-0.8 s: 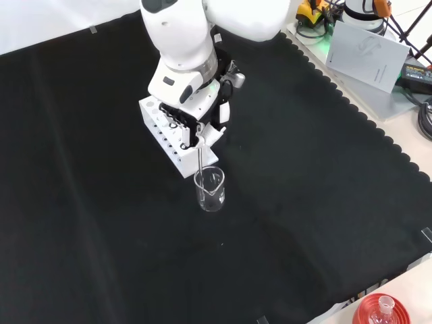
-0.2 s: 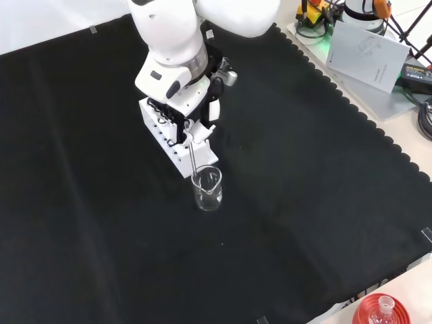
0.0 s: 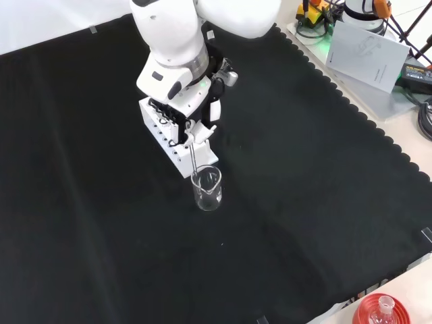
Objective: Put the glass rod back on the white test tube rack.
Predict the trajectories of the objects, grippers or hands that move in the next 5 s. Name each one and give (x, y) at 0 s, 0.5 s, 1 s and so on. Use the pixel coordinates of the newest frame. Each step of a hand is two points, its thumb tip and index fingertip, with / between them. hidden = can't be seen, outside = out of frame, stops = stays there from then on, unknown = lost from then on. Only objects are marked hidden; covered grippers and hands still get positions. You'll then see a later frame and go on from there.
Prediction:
glass rod: (194, 161) (196, 158) (199, 147) (202, 137) (205, 126) (190, 107) (178, 98) (173, 95) (172, 95) (176, 99) (179, 104)
five-fingered robot hand: (196, 138)/(188, 141) (202, 137)/(194, 139) (206, 125)/(198, 127) (211, 113)/(201, 114) (215, 101)/(205, 102) (201, 81)/(191, 80) (188, 74)/(176, 73) (182, 71)/(170, 70) (180, 71)/(169, 70) (183, 76)/(172, 75) (186, 81)/(175, 81)

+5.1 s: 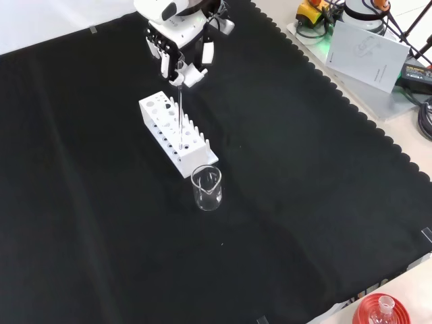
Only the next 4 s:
glass rod: (180, 105) (184, 113) (186, 124) (185, 126) stops
five-fingered robot hand: (187, 82)/(176, 82) (190, 90)/(180, 90) (192, 103)/(183, 103) (191, 106)/(182, 107) (190, 110)/(181, 110) (190, 112)/(178, 113) (192, 112)/(171, 112) (195, 112)/(165, 112) (196, 112)/(161, 112)

